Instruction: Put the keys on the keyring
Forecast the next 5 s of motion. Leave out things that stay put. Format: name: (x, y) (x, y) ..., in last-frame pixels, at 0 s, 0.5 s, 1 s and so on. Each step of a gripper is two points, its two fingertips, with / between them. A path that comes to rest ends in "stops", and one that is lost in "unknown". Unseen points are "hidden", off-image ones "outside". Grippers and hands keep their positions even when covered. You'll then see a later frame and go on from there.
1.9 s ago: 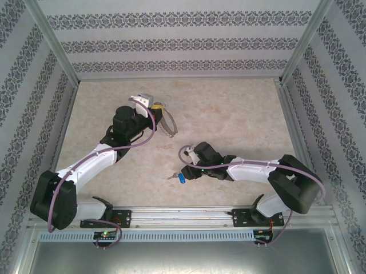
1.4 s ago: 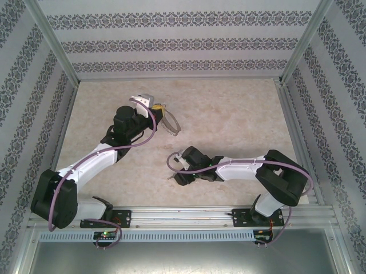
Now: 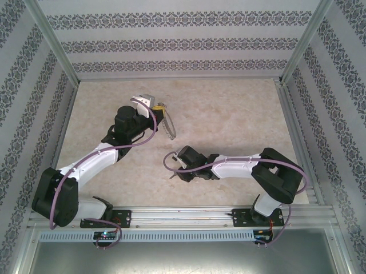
key with blue tag: (179, 176) (189, 164) (194, 163) (195, 162) (194, 162) (194, 162) (194, 162) (193, 162) (192, 161) (193, 157) (194, 156)
robot's right gripper: (180, 173)/(184, 170) (191, 160)/(194, 159) (195, 161)/(201, 159) (192, 158)/(198, 156) (191, 159)/(196, 157) (189, 157)/(194, 156) (190, 155)/(196, 153) (191, 164)/(201, 160) (190, 162)/(200, 157) (193, 150)/(201, 148) (190, 145)/(198, 144)

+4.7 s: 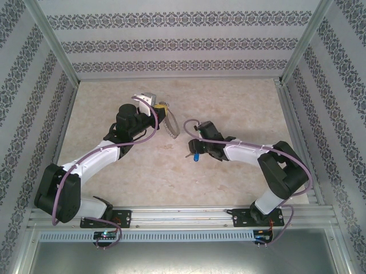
large metal keyring with small rings: (170, 120) (170, 120) (170, 120) (170, 120) (171, 120) (171, 120) (177, 120) (182, 123) (189, 130) (193, 133) (193, 133)
key with blue tag: (194, 156) (193, 157) (193, 157) (193, 158) (192, 158) (192, 158) (202, 138) (206, 126) (203, 123) (200, 122) (197, 123)
robot's left gripper: (166, 107)/(166, 107) (166, 107)/(166, 107) (166, 107)/(166, 107) (166, 108)/(166, 108) (167, 108)/(167, 108) (167, 108)/(167, 108) (173, 107)/(173, 107) (182, 111)/(182, 111) (192, 121)/(192, 121) stops
robot's right gripper: (192, 145)/(201, 143) (189, 148)/(197, 147) (191, 151)/(197, 150) (191, 154)/(195, 153) (193, 153)/(196, 153) (195, 152)/(195, 152) (203, 133)/(203, 133) (208, 120)/(209, 120) (206, 115)/(206, 115) (202, 117)/(202, 117) (197, 120)/(197, 120)

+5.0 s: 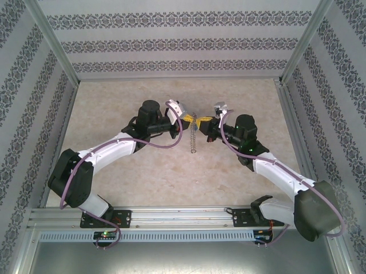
large metal keyring with small rings: (193, 133) (192, 132) (192, 131) (193, 133) (193, 132) (194, 129) (195, 129) (192, 126) (186, 120) stops
key with blue tag: (197, 123) (196, 122) (196, 122) (197, 123) (197, 121) (198, 120) (199, 120) (197, 117) (191, 111) stops
robot's left gripper: (193, 120)/(193, 120) (194, 121)/(194, 121) (192, 120)/(192, 120) (193, 119)/(193, 120) (193, 118)/(193, 118) (194, 114)/(194, 114) (196, 118)/(196, 118) (190, 108)/(190, 108) (186, 105)/(186, 105) stops
robot's right gripper: (197, 120)/(197, 120) (195, 120)/(195, 119) (198, 118)/(198, 118) (198, 120)/(198, 120) (196, 122)/(199, 120) (203, 118)/(208, 114) (203, 115)/(208, 111) (206, 106)/(211, 105) (201, 104)/(203, 105) (193, 103)/(195, 103) (191, 105)/(192, 105)

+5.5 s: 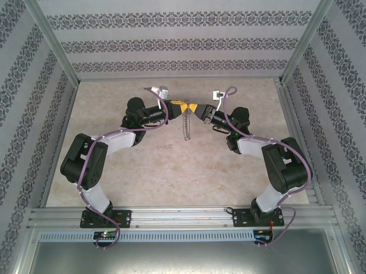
robot's left gripper: (186, 105)/(186, 105) (186, 105)/(186, 105) (184, 104)/(186, 105) (180, 93)/(182, 97) (184, 95)/(185, 99) (186, 98)/(187, 101) (188, 100)/(189, 102) (190, 99)/(191, 101) stops
robot's right gripper: (190, 106)/(190, 106) (189, 104)/(189, 104) (188, 104)/(189, 104) (196, 101)/(196, 101) (195, 102)/(195, 102) (193, 103)/(193, 103) (192, 103)/(192, 103) (192, 103)/(192, 103) (192, 102)/(192, 102) (199, 104)/(199, 104) (199, 109)/(200, 109)

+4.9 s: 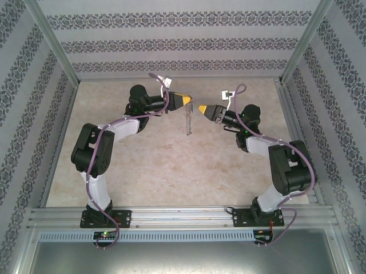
robot's right gripper: (199, 107)/(200, 107) (195, 113)/(200, 113) (189, 115)/(196, 113) (192, 111)/(196, 110) (192, 113)/(192, 113) (190, 117)/(191, 117) (187, 120)/(191, 118) (200, 111)/(205, 109) (198, 97)/(200, 98) (196, 96)/(196, 97) (193, 95)/(193, 96)

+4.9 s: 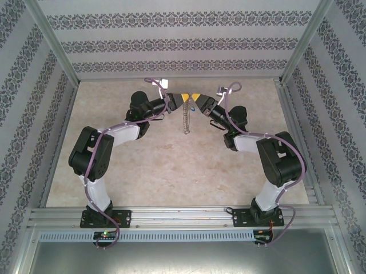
large metal keyring with small rings: (186, 116) (187, 115) (189, 113) (191, 111) (192, 110) (190, 113) (185, 116) (184, 115) (184, 115) (185, 113) (186, 112)
robot's left gripper: (187, 96)/(188, 96) (188, 95)/(188, 95) (188, 95)/(188, 95) (187, 94)/(187, 94) (179, 94)/(181, 95) (182, 94)/(184, 95) (183, 97)/(185, 97) (184, 97)/(186, 98) (186, 98)/(187, 98) stops
robot's right gripper: (194, 95)/(194, 96) (191, 96)/(191, 97) (190, 97)/(190, 97) (191, 96)/(191, 96) (196, 95)/(196, 95) (192, 96)/(192, 96) (191, 97)/(191, 97) (190, 97)/(190, 97) (189, 97)/(189, 97) (189, 96)/(189, 97) (205, 95)/(205, 97)

